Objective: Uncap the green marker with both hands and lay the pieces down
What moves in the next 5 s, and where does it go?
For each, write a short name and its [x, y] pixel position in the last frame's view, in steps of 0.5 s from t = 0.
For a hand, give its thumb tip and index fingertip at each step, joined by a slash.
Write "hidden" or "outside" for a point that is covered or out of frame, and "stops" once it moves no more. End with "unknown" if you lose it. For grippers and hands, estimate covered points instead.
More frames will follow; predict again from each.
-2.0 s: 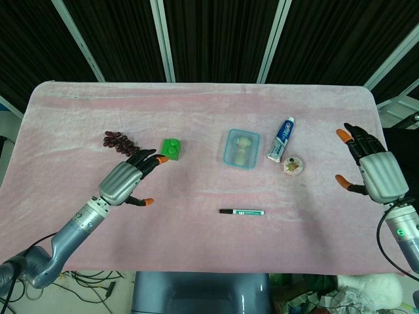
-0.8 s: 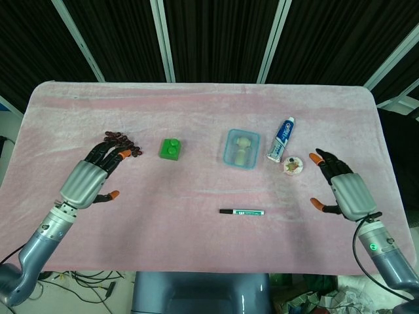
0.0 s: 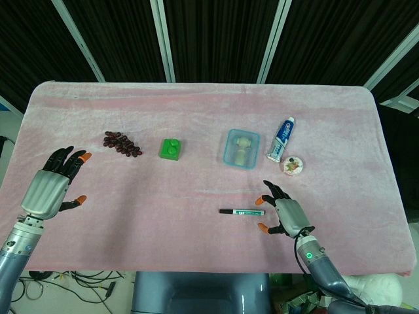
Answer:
green and white marker: [245, 212] [245, 212] [245, 212] [245, 212] [245, 212] [245, 212] [244, 212] [242, 207] [231, 198] [215, 196] [210, 196]
black marker cap: [226, 211] [226, 211] [226, 211] [226, 211] [226, 211] [226, 211] [225, 209] [221, 204] [209, 197] [192, 196] [188, 196]
left robot hand: [86, 196]/[91, 154] [88, 198]/[95, 156] [87, 198]/[93, 156] [86, 198]/[93, 156] [86, 198]/[92, 156] [85, 198]/[92, 156] [84, 199]/[91, 158] [105, 206]/[116, 167] [142, 206]/[156, 172] [171, 204]/[183, 176] [181, 202]/[191, 181]
right robot hand: [259, 224]/[256, 203] [247, 219]/[246, 203] [247, 215]/[248, 205] [249, 215]/[250, 207] [250, 216]/[251, 209] [249, 216]/[251, 209] [248, 216]/[249, 209] [247, 211]/[248, 203] [237, 203]/[237, 194] [222, 200]/[222, 192] [217, 200]/[217, 192]

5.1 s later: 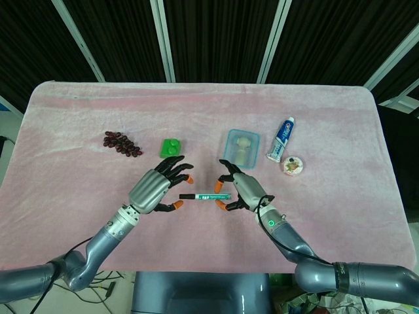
green and white marker: [209, 196] [210, 197] [210, 198] [209, 198] [212, 197] [220, 195] [226, 198] [228, 198] [230, 196] [228, 206] [228, 206]
black marker cap: [187, 196] [188, 196] [188, 197] [187, 196] [185, 195] [171, 190] [151, 190] [145, 194] stops
left robot hand: [182, 202]/[192, 183] [183, 200]/[190, 188] [183, 201]/[189, 191] [183, 200]/[187, 192] [181, 198]/[186, 192] [168, 192]/[172, 186] [148, 192]/[151, 186] [141, 197]/[145, 181] [141, 202]/[148, 169] [137, 196]/[143, 162] [115, 194]/[122, 156]
right robot hand: [216, 200]/[217, 192] [217, 200]/[217, 193] [216, 202]/[217, 194] [216, 202]/[216, 195] [218, 201]/[219, 194] [226, 199]/[227, 191] [233, 202]/[233, 195] [235, 203]/[235, 196] [236, 199]/[237, 193] [233, 206]/[236, 171] [264, 189]/[275, 146]

